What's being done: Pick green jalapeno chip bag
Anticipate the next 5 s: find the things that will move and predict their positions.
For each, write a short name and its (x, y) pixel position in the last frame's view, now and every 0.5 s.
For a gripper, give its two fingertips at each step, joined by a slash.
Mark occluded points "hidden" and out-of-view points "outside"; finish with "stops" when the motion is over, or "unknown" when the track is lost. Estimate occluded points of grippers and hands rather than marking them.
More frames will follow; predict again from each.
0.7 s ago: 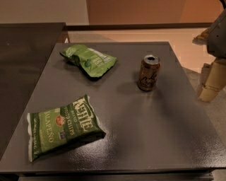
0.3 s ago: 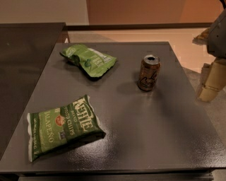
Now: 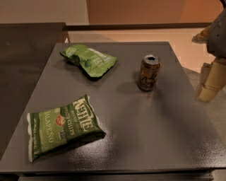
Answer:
green Kettle jalapeno chip bag: (64, 127) (64, 127) (64, 127) (64, 127) (64, 127) (64, 127) (64, 127) (61, 130) (59, 132) (62, 129) (75, 117)
robot gripper with beige fingers: (201, 101)/(193, 40) (181, 104)/(171, 39) (155, 110)/(144, 43) (129, 120)/(118, 53) (109, 135)/(102, 69) (99, 144)/(94, 84) (94, 147)/(90, 92) (90, 139)/(89, 115) (89, 125)/(88, 118) (88, 111)/(88, 106) (91, 95)/(90, 92)

